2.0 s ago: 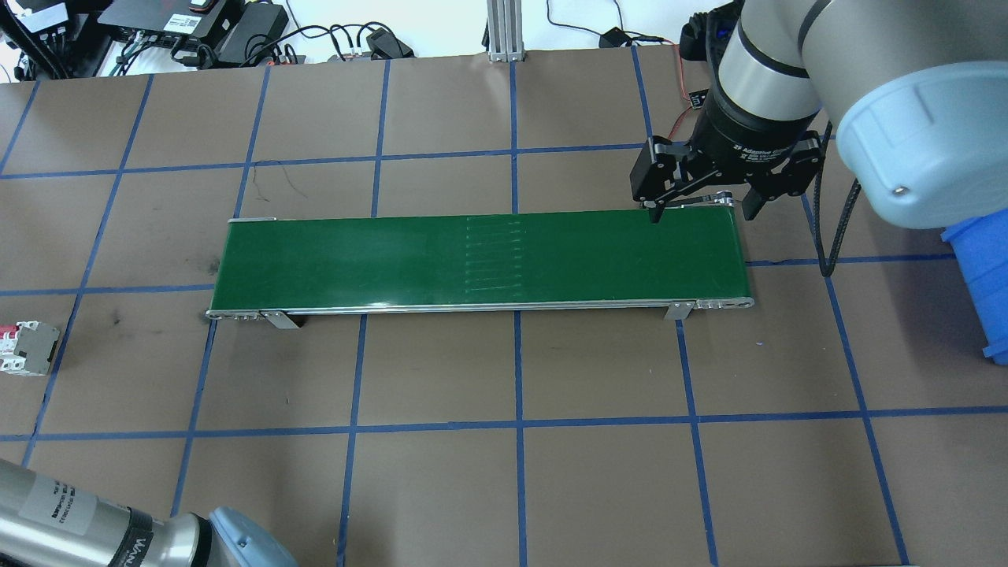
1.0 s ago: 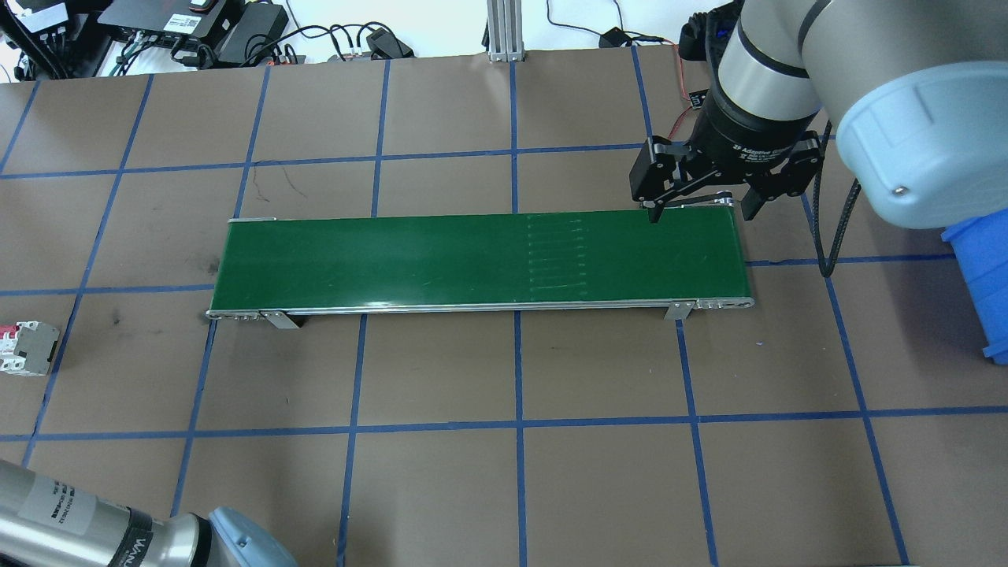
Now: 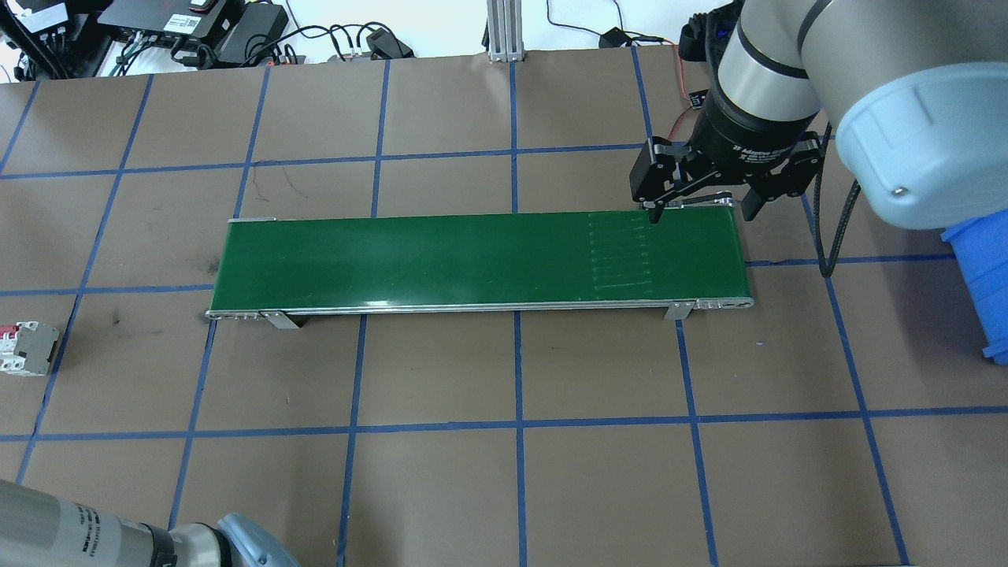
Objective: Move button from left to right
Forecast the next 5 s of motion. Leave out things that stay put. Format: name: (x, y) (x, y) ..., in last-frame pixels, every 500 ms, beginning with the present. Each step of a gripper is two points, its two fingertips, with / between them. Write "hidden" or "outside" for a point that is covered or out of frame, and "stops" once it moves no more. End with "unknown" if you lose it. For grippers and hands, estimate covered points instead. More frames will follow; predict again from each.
green push button with white and orange base: hidden (2, 191) (129, 192) (226, 199) (250, 215) (268, 228) (278, 241) (290, 239) (315, 230) (344, 227) (379, 225)
robot's left gripper: outside outside (127, 164)/(127, 164) (226, 193)/(226, 193) (244, 208)/(244, 208) (265, 223)/(265, 223) (274, 237)/(274, 237) (251, 227)/(301, 230) (293, 216)/(348, 211) (319, 209)/(377, 200) (298, 209)/(361, 200)

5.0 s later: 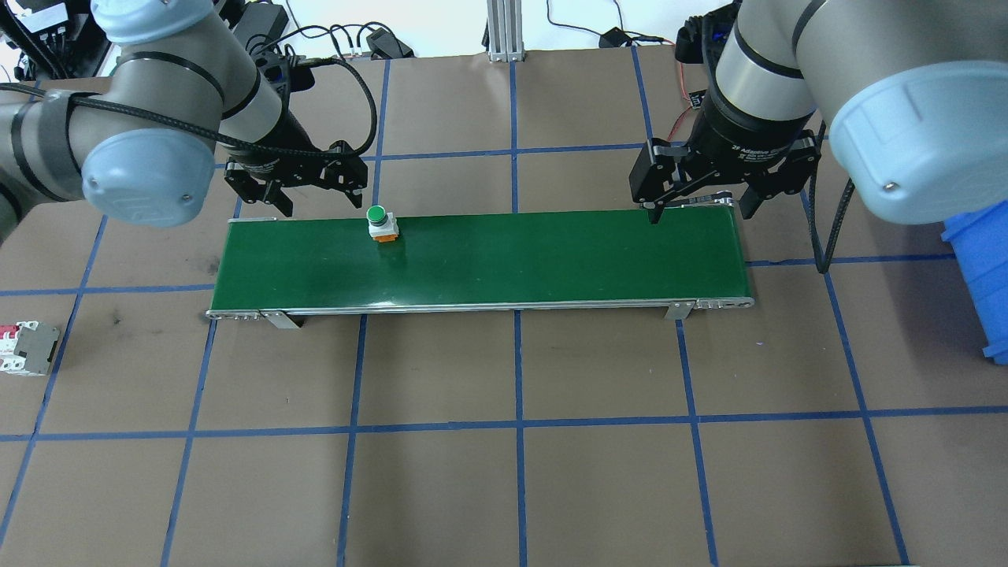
green push button with white and orange base: (381, 225) (413, 224) (448, 223) (482, 222) (515, 220) (552, 219) (586, 219) (622, 218) (656, 216) (710, 173) (857, 149)
robot's left gripper: (295, 210)/(359, 202) (239, 231)/(316, 222) (212, 226)/(294, 219) (213, 168)/(294, 159) (205, 125)/(288, 115) (201, 121)/(285, 112) (201, 121)/(285, 112) (201, 124)/(285, 114) (198, 127)/(283, 117) (194, 131)/(280, 122) (186, 136)/(273, 126)
robot's right gripper: (654, 217)/(740, 213) (663, 190)/(743, 188) (669, 177)/(741, 177) (647, 184)/(712, 187) (624, 187)/(685, 193) (606, 183)/(665, 193) (595, 177)/(651, 191) (603, 194)/(649, 202) (646, 224)/(652, 224) (704, 183)/(707, 182) (856, 145)/(859, 143)

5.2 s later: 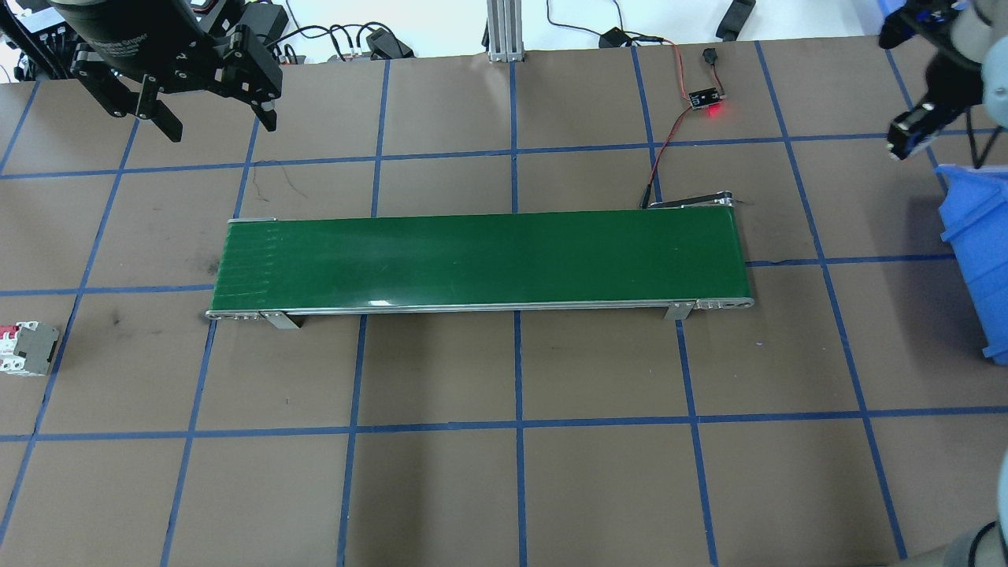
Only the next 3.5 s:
robot's right gripper: (914, 147)/(918, 145) outside outside outside outside outside (988, 146)/outside (751, 161)/(826, 120)

